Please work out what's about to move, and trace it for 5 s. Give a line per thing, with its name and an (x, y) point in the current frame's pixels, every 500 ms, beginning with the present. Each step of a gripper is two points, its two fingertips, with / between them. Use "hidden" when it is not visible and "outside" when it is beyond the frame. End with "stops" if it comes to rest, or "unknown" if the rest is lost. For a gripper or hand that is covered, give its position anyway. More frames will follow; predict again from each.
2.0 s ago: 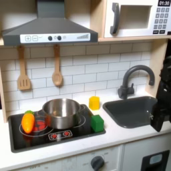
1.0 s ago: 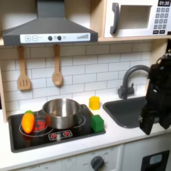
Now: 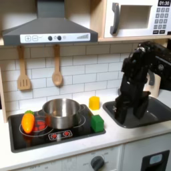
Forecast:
gripper: (121, 121)/(135, 116) (113, 112)/(127, 108) (107, 109)/(120, 105) (104, 107)/(117, 104) (100, 109)/(112, 105) (95, 114)/(107, 110) (93, 118)/(105, 114) (92, 123)/(104, 119) (92, 127)/(103, 123) (91, 129)/(101, 126) (93, 128)/(99, 125)

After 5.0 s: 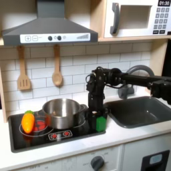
green cube: (99, 123) (100, 121) (98, 111) (90, 105) (82, 100) (75, 97) (67, 106) (59, 116) (57, 118) stops
gripper: (93, 128)/(99, 125) (95, 126)/(101, 124) (95, 110)/(101, 108) (88, 97)/(94, 95) (79, 98)/(85, 96) (67, 98)/(73, 96) (61, 100)/(66, 98) (58, 102)/(68, 99) (59, 104)/(70, 100) (66, 103)/(78, 99) (71, 106)/(82, 102)

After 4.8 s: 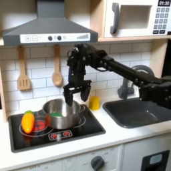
green cube: (57, 118) (57, 118) (57, 118) (57, 118) (57, 118) (58, 118) (56, 120) (56, 121) (60, 123) (67, 124) (72, 125)
steel pot: (61, 114) (61, 114) (61, 114) (61, 114) (61, 114) (62, 114) (61, 115) (61, 116) (65, 118) (71, 120) (76, 121)
gripper: (70, 104)/(82, 100) (70, 106)/(82, 102) (71, 107)/(83, 103) (69, 109)/(80, 105) (68, 110)/(79, 107) (67, 111)/(78, 108) (71, 110)/(75, 109) (75, 110)/(76, 110) (81, 112)/(81, 112) (88, 114)/(89, 114) (94, 115)/(94, 115)

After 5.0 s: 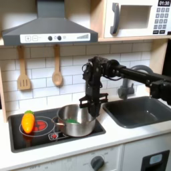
green cube: (72, 125) (77, 125) (79, 125) (82, 125) (84, 125) stops
steel pot: (76, 121) (81, 121) (83, 121) (86, 120) (88, 120) stops
gripper: (94, 115)/(94, 115) (98, 114)/(98, 114) (100, 115)/(101, 114) (97, 109)/(105, 107) (93, 108)/(106, 104) (94, 109)/(105, 104) (93, 116)/(102, 110) (89, 115)/(97, 109) (85, 114)/(93, 109) (83, 122)/(92, 117) (82, 127)/(91, 121)

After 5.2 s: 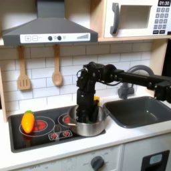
green cube: (84, 125) (83, 124) (82, 124) (81, 123) (81, 121) (80, 114) (81, 105) (72, 100) (63, 98) (57, 102) (50, 105)
gripper: (82, 127)/(91, 121) (81, 127)/(89, 121) (77, 127)/(85, 122) (77, 127)/(84, 122) (78, 125)/(85, 120) (78, 117)/(85, 112) (77, 108)/(85, 103) (71, 103)/(78, 98) (62, 102)/(69, 97) (56, 106)/(63, 102) (48, 109)/(55, 104)

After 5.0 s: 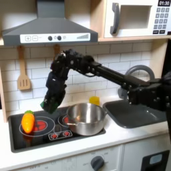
green cube: (50, 105) (48, 120) (48, 123) stops
gripper: (48, 109)/(55, 104) (47, 112)/(56, 107) (48, 108)/(57, 103) (55, 105)/(64, 99) (70, 100)/(79, 94) (77, 101)/(87, 96) (84, 99)/(94, 94) (90, 96)/(101, 92) (93, 96)/(104, 91) (92, 95)/(102, 91) (90, 97)/(100, 93)

